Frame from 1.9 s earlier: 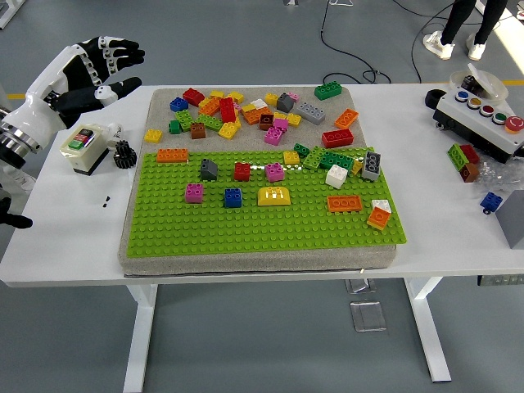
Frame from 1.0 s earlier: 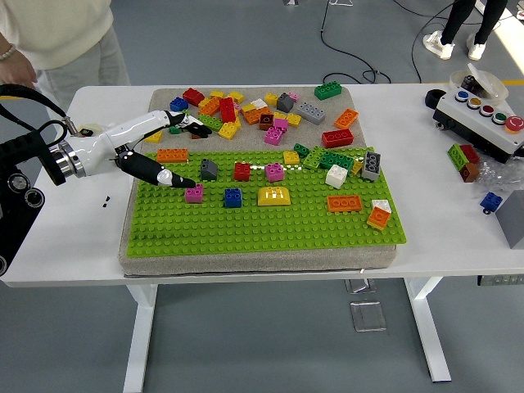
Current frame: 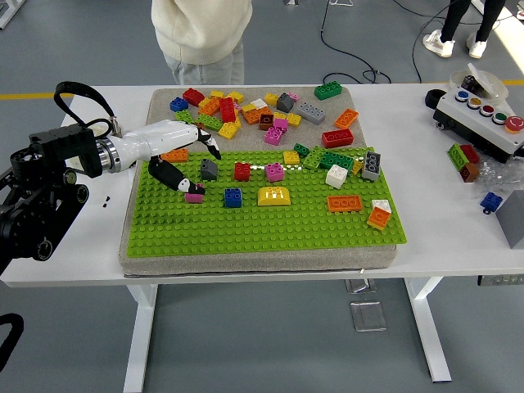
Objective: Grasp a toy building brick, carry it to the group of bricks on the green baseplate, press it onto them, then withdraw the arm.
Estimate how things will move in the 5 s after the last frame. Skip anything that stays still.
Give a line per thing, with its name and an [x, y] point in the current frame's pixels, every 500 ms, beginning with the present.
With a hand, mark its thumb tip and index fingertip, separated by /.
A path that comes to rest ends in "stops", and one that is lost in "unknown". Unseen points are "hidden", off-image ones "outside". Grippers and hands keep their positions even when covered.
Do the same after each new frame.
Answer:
white and black robot hand: [205, 192]/[219, 158] [199, 180]/[211, 150] [196, 163]/[204, 147] [197, 156]/[203, 154] [195, 179]/[203, 166] [191, 191]/[200, 173] [190, 199]/[199, 177] [192, 201]/[199, 178] [194, 204]/[201, 179] [193, 203]/[200, 179] [192, 198]/[199, 183]

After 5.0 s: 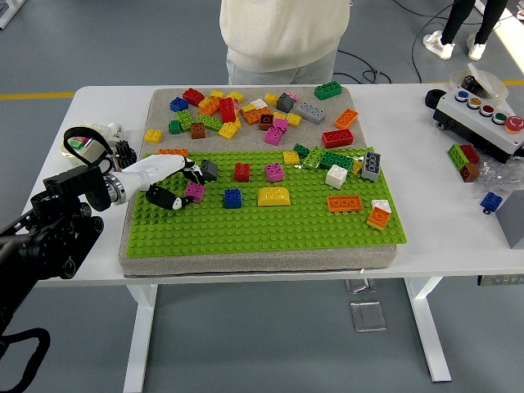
pink square brick: [195, 192] [196, 185] [196, 184] [194, 200] [194, 208] [195, 213] [193, 216] [192, 216] stops
white and black robot hand: [192, 198]/[199, 183] [193, 192]/[200, 175] [194, 191]/[201, 174] [192, 206]/[197, 190] [192, 215]/[197, 198] [193, 219]/[198, 203] [191, 222]/[197, 205] [190, 223]/[196, 205] [190, 225]/[195, 208] stops

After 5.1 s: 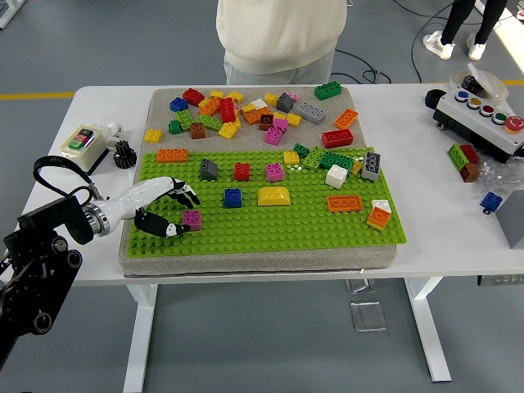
white and black robot hand: [190, 228]/[192, 207] [196, 226]/[197, 197] [206, 238]/[202, 212] [202, 239]/[198, 214] [201, 240]/[196, 218] stops

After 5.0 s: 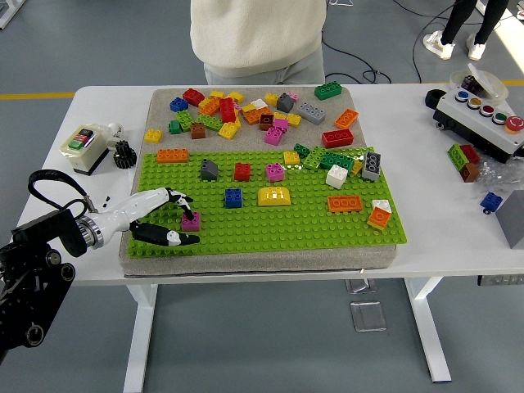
white and black robot hand: [199, 239]/[192, 219] [202, 229]/[196, 206] [201, 237]/[195, 216] [201, 239]/[194, 218] [202, 237]/[195, 216] [204, 231]/[198, 208] [216, 230]/[221, 185] [213, 212]/[224, 166] [220, 210]/[231, 172] [221, 184]/[225, 174] [224, 203]/[233, 174]

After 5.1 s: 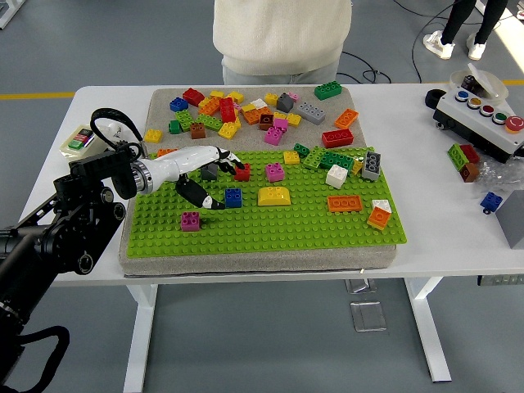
blue square brick: [233, 198] [233, 198] [233, 198] [233, 198] [233, 198] [230, 195] [226, 193] [222, 198] [216, 206] [212, 210] [210, 214]
white and black robot hand: [224, 206]/[235, 174] [226, 210]/[234, 176] [227, 216]/[233, 183] [228, 210]/[232, 187] [228, 205]/[231, 188] [225, 201]/[227, 185] [221, 199]/[222, 183] [217, 204]/[218, 188] [211, 211]/[213, 196] [207, 215]/[209, 200] [206, 219]/[207, 204]

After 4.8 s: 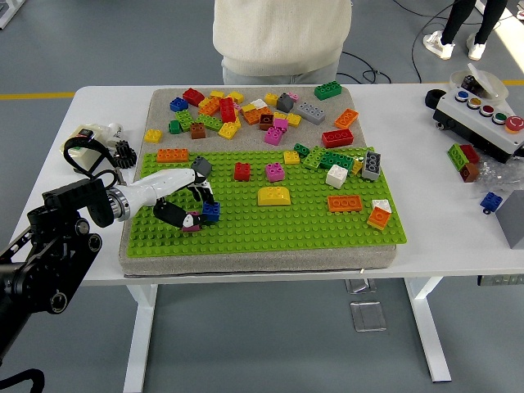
white and black robot hand: [206, 217]/[207, 202] [206, 221]/[206, 205] [204, 223]/[206, 207] [205, 224]/[206, 207] [206, 226]/[206, 208] [206, 223]/[206, 204] [209, 225]/[211, 200] [218, 234]/[214, 211] [216, 237]/[210, 215] stops

